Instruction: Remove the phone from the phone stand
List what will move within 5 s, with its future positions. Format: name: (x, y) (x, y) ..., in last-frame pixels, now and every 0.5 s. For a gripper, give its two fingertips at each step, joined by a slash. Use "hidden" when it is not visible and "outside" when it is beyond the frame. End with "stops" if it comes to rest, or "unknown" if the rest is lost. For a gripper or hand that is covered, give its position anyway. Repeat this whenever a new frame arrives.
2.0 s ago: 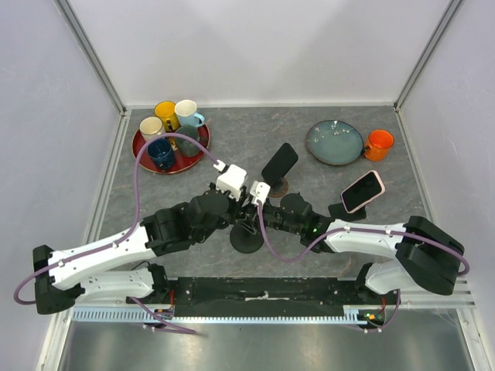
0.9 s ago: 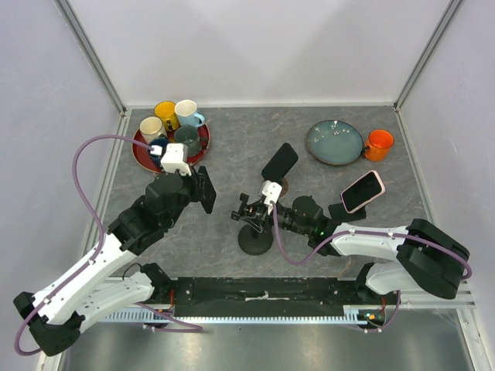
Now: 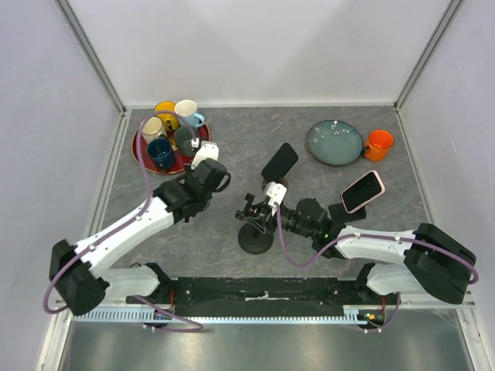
black round-base clamp stand: (254, 226) (254, 226) (254, 226) (254, 226) (254, 226) (254, 226) (249, 222) (239, 207) (230, 179) (226, 153) (225, 149)
robot's left gripper: (195, 182)/(197, 183) (191, 179)/(193, 179) (193, 176)/(195, 177) (198, 183)/(205, 185) (202, 183)/(216, 186) (199, 165)/(216, 165) (174, 163)/(201, 161) (161, 170)/(189, 170) (161, 175)/(188, 175) (158, 175)/(185, 174) (157, 173)/(184, 171)
robot's right gripper: (245, 216)/(249, 208) (246, 216)/(250, 209) (246, 216)/(249, 209) (245, 217)/(249, 209) (245, 217)/(249, 209) (245, 217)/(249, 209) (239, 215)/(243, 207) (226, 199)/(231, 192) (220, 159)/(226, 154) (216, 136)/(223, 132) (212, 137)/(227, 128)

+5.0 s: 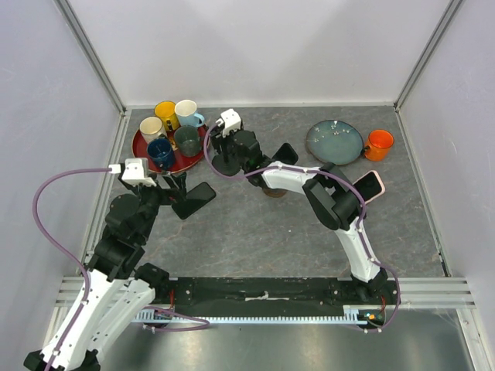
black phone: (280, 163) (280, 163) (280, 163) (280, 163) (280, 163) (280, 163) (281, 162) (273, 166) (244, 192) (227, 215) (213, 224)
robot's right gripper: (212, 137)/(228, 128) (216, 125)/(240, 112) (266, 135)/(293, 126) (291, 144)/(311, 143) (289, 157)/(301, 157) (289, 160)/(294, 160) (291, 160)/(293, 160) (291, 152)/(293, 152) (257, 185)/(258, 185) (239, 207)/(240, 207) (223, 216)/(225, 217)

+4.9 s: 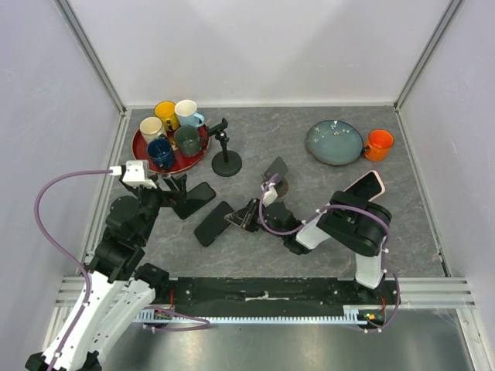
robot's right gripper: (226, 217)/(228, 217) (220, 218)/(221, 219) (217, 218)/(227, 222) (216, 216)/(234, 218) (232, 209)/(255, 205) (279, 176)/(306, 172) (336, 161)/(365, 164) (377, 164)/(401, 175) (370, 172)/(386, 182) (371, 174)/(380, 179) (376, 178)/(376, 178)

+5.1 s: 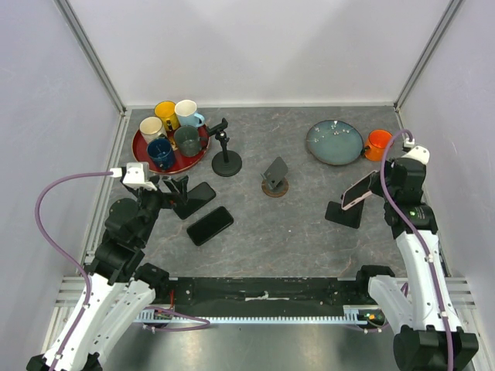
phone in pink case: (361, 189) (367, 179) (330, 176) (286, 208) (248, 234) (237, 243) stops
robot's left gripper: (160, 175)/(186, 175) (160, 175)/(186, 175) (160, 175)/(186, 175) (160, 175)/(186, 176) (159, 176)/(186, 175) (159, 175)/(185, 175) (159, 175)/(185, 175) (159, 175)/(185, 175) (156, 177)/(182, 175) (139, 181)/(167, 173) (108, 187)/(137, 177)
robot's right gripper: (376, 177)/(377, 177) (381, 164)/(382, 165) (347, 160)/(347, 160) (291, 197)/(291, 197) (255, 218)/(255, 218) (246, 225)/(247, 225) (246, 226)/(252, 226) (246, 223)/(263, 223) (282, 191)/(306, 193) (344, 151)/(372, 160) (388, 152)/(422, 164)

